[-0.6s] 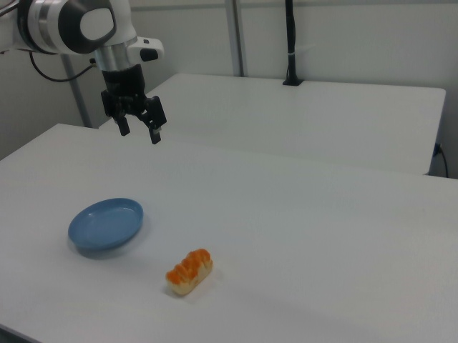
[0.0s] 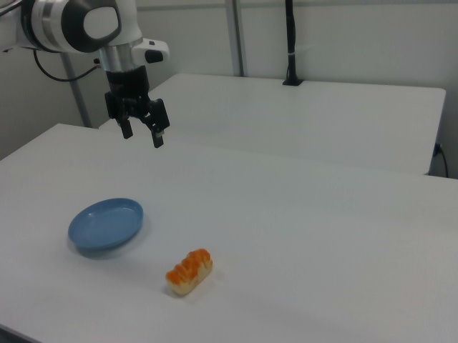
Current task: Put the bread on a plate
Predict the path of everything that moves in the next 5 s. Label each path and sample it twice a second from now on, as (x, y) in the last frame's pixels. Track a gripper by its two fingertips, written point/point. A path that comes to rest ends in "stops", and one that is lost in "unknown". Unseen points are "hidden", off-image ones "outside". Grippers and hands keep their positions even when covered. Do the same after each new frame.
orange-topped bread roll: (190, 272) (190, 272) (190, 272) (190, 272) (190, 272) (190, 272) (190, 272) (190, 272) (189, 267) (179, 229) (130, 185)
gripper: (159, 146)/(131, 138) (157, 148)/(129, 140) (160, 154)/(132, 146) (169, 189)/(142, 178) (194, 230)/(168, 220) (199, 257)/(173, 246) (200, 272)/(174, 260) (205, 281)/(180, 271) (197, 279)/(191, 276) (188, 236)/(182, 235) (138, 194)/(132, 192)

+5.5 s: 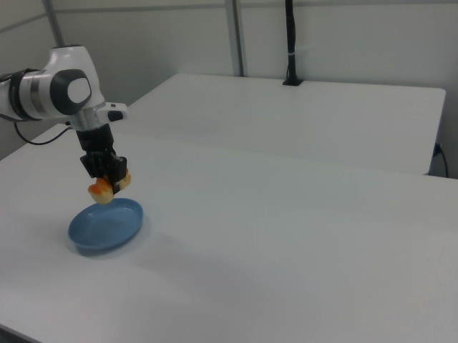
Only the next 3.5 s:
orange-topped bread roll: (110, 185) (107, 195) (104, 205) (108, 213) (114, 220) stops
gripper: (117, 193)/(111, 192) (109, 192)/(102, 191) (109, 208)/(101, 207) (122, 220)/(104, 218) (125, 209)/(103, 206) (136, 168)/(114, 163) (158, 151)/(132, 146) (164, 151)/(137, 146)

